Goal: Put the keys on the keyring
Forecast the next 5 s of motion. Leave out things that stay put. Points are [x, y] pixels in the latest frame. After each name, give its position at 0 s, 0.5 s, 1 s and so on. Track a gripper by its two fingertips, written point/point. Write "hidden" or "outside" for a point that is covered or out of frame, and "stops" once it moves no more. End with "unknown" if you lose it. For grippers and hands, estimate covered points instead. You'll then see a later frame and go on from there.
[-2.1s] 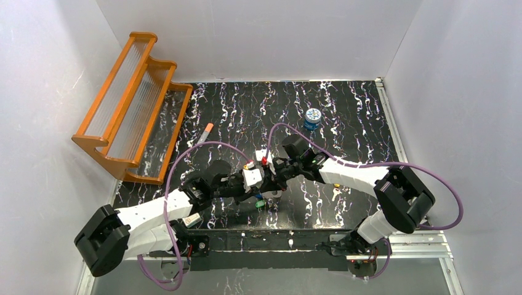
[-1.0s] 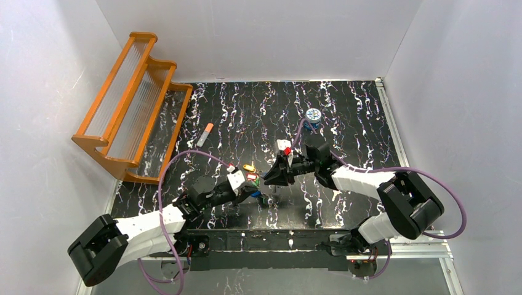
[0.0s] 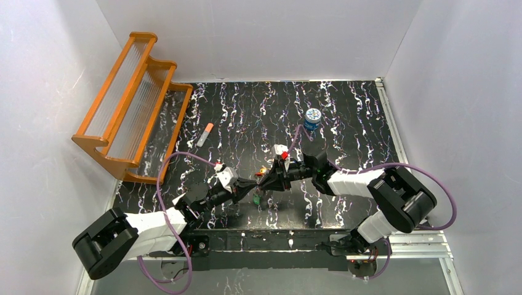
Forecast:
keyring with coloured tagged keys: [260, 185] [261, 187] [261, 187] [261, 186] [260, 186] [261, 187] [260, 187] [259, 182] [273, 157] [290, 137] [311, 134]
robot's left gripper: [257, 183]/[258, 183] [258, 184]/[258, 185] [259, 185]/[259, 186] [259, 185]/[259, 186] [259, 185]/[259, 186] [259, 185]/[259, 186] [259, 186]/[260, 187] [251, 167]/[262, 185] [237, 151]/[255, 168] [263, 166]/[273, 180] [286, 171]/[291, 186]
robot's right gripper: [260, 188]/[259, 185] [260, 182]/[260, 177] [261, 186]/[260, 179] [262, 185]/[262, 179] [262, 188]/[261, 184] [260, 187]/[260, 184] [259, 186]/[259, 186] [259, 181]/[259, 181] [265, 143]/[265, 143] [296, 121]/[296, 121] [316, 116]/[316, 116]

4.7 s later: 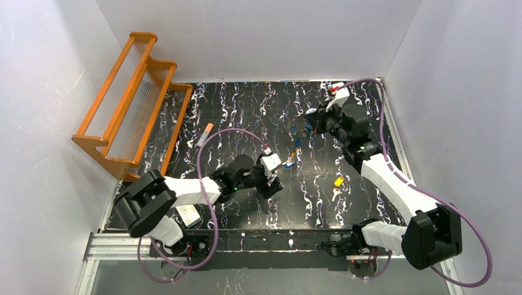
keyring with coloured tagged keys: [298, 134] [324, 134] [324, 137] [322, 140] [321, 141] [320, 143] [311, 150] [290, 168] [276, 180] stops
key with blue tag: [288, 164] hidden hidden hidden hidden hidden hidden hidden [251, 174] [254, 178] [256, 177]
robot's left gripper: [275, 173]/[283, 187] [293, 168]/[295, 181] [298, 164]/[297, 172] [297, 162]/[296, 166] [296, 162]/[296, 163] [282, 153]/[282, 154] [274, 150]/[275, 151] [255, 159]/[255, 160] [253, 166]/[253, 167] [256, 172]/[257, 172] [257, 170]/[257, 170]
robot's right gripper: [306, 115]/[306, 115] [329, 118]/[329, 118] [331, 124]/[331, 124] [330, 125]/[330, 125] [328, 126]/[328, 126] [325, 127]/[325, 127] [314, 130]/[314, 130] [282, 161]/[282, 161] [272, 170]/[272, 170] stops

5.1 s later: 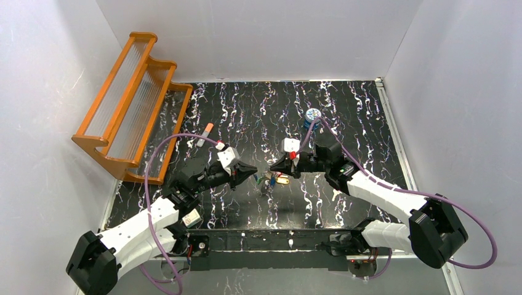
keyring with coloured tagged keys: [273, 179] [270, 178] [267, 166] [263, 166] [259, 178] stops
key with blue tag: [256, 176] [258, 175] [252, 173] [248, 172] [248, 176] [251, 183] [254, 186] stops
robot's left gripper: [257, 169]/[258, 170] [259, 168]/[259, 168] [254, 165]/[254, 165] [247, 164]/[248, 165] [249, 168]/[250, 169] [251, 178]/[252, 179] [255, 181]/[256, 181] stops
robot's right gripper: [269, 168]/[269, 168] [268, 164]/[268, 164] [267, 142]/[267, 142] [262, 158]/[262, 158] [264, 184]/[264, 184] [260, 182]/[260, 182] stops

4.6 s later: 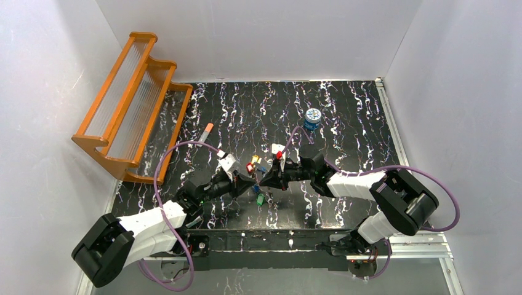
robot's left gripper: [255, 181]/[255, 181] [257, 181]/[258, 181] [258, 179]/[258, 180] [256, 178]/[257, 179] [254, 178]/[255, 179] [252, 178]/[252, 178] [243, 171]/[252, 178] [251, 182]/[255, 188] [259, 186]/[260, 189] [260, 187]/[260, 188] [257, 179]/[258, 180]

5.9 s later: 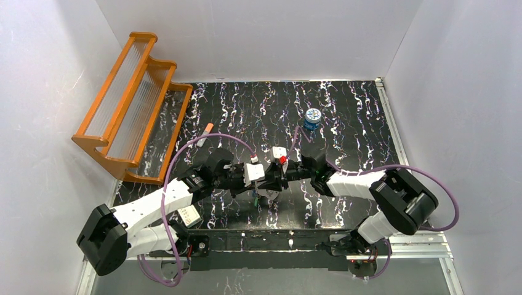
key with blue tag: [256, 195] [255, 193] [255, 194] [255, 195] [255, 195] [254, 194] [258, 190] [262, 188] [263, 187] [264, 187] [260, 190]
robot's left gripper: [255, 187]/[255, 188] [256, 186]/[256, 187] [253, 178]/[255, 185] [251, 181]/[254, 188] [256, 184]/[257, 186] [257, 185]/[257, 186] [257, 178]/[257, 179] [256, 178]/[256, 179] [257, 178]/[257, 179] [254, 178]/[255, 182] [249, 177]/[253, 186]
robot's right gripper: [257, 186]/[257, 181] [256, 185]/[256, 185] [257, 185]/[257, 185] [258, 185]/[258, 185] [258, 184]/[258, 184] [258, 184]/[258, 184] [260, 181]/[261, 169] [258, 180]/[259, 170] [257, 179]/[257, 176] [258, 177]/[258, 177] [260, 183]/[260, 183]

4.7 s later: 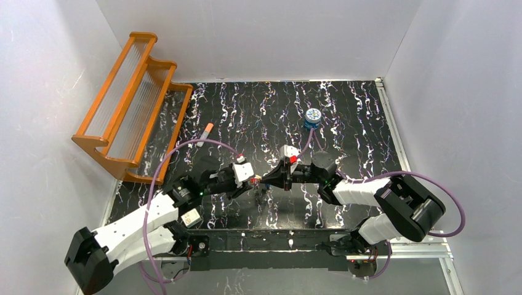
key with blue tag: [264, 188] [257, 192] [256, 196] [257, 196] [261, 195] [262, 191] [264, 188] [265, 187] [265, 187] [263, 188] [254, 189]
robot's right gripper: [260, 179]/[260, 179] [259, 185]/[259, 185] [259, 186]/[259, 186] [259, 186]/[259, 186] [259, 185]/[259, 185] [260, 184]/[261, 173] [261, 174]/[262, 164] [260, 178]/[260, 169] [258, 176]/[258, 176] stops

